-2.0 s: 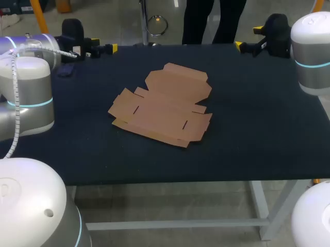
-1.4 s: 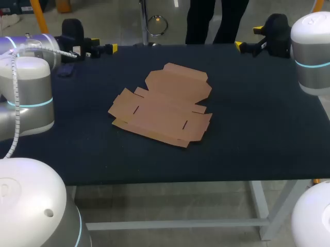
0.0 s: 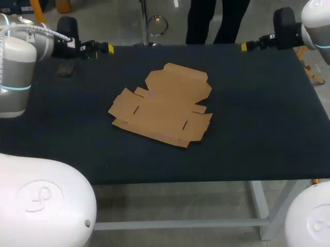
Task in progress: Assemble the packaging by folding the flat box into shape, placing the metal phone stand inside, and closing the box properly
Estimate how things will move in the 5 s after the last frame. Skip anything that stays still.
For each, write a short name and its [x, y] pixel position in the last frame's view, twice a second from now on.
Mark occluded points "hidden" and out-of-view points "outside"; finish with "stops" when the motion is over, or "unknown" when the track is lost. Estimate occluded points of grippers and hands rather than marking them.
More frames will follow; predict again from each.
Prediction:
robot's left gripper: [101, 53] [101, 59] [101, 58] [104, 68] [105, 76] [106, 77] [107, 79] [112, 86] [116, 94] [120, 97] [120, 98]
robot's right gripper: [254, 47] [256, 56] [255, 57] [255, 66] [254, 79] [253, 82] [246, 86] [242, 89] stops

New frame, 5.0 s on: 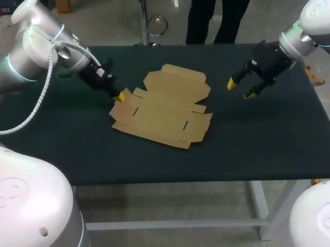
flat brown cardboard box: [162, 108] [161, 108] [161, 108] [161, 108] [161, 108] [162, 110] [163, 113] stops
robot's left gripper: [120, 97] [115, 104] [114, 107] [113, 102] [116, 103] [117, 107] [117, 110] [117, 113] [118, 113] [109, 100] [103, 90]
robot's right gripper: [241, 91] [241, 91] [241, 91] [240, 91] [240, 91] [240, 92] [241, 93] [241, 93] [241, 93] [240, 91] [234, 89]

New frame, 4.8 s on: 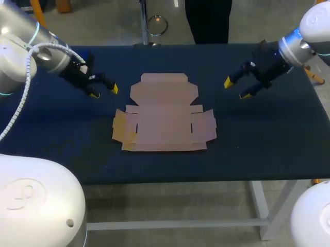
robot's left gripper: [105, 92] [102, 90] [103, 91] [104, 91] [110, 97] [115, 101] [117, 103] [119, 104] [119, 105] [119, 109] [122, 109]
robot's right gripper: [237, 91] [230, 91] [229, 94] [229, 95] [221, 100] [216, 104] [212, 107] [209, 108] [208, 108] stops

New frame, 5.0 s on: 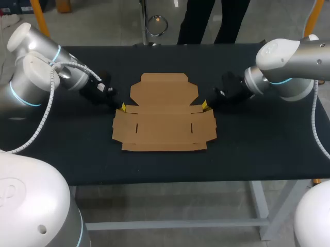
robot's left gripper: [122, 109] [123, 109] [125, 108] [127, 107] [129, 106] [131, 105] [134, 104] [137, 105] [140, 105] [143, 107] [143, 108]
robot's right gripper: [206, 108] [204, 108] [203, 107] [202, 106] [200, 105] [199, 104] [195, 105] [193, 105] [191, 106] [189, 107] [189, 109]

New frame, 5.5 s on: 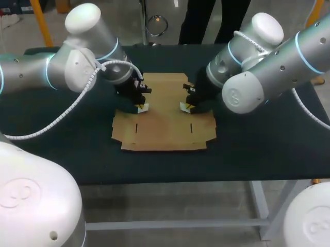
robot's left gripper: [141, 104] [133, 101] [123, 98] [113, 102] [109, 115] [108, 130] [104, 141] [105, 141] [108, 140] [108, 142] [111, 146]
robot's right gripper: [190, 106] [202, 103] [213, 100] [221, 103] [231, 121] [235, 137] [233, 146] [232, 147] [228, 146] [222, 147] [219, 149]

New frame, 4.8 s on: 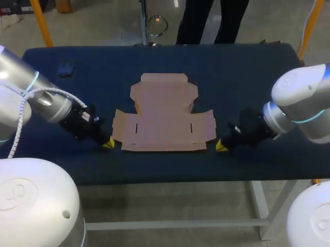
robot's left gripper: [110, 144] [114, 147] [116, 147] [118, 147] [119, 145] [121, 143] [122, 145] [128, 143] [133, 141] [135, 140] [139, 141]
robot's right gripper: [221, 148] [217, 149] [213, 148] [210, 147] [207, 145] [206, 143] [205, 143] [203, 141] [200, 140] [197, 139] [194, 140]

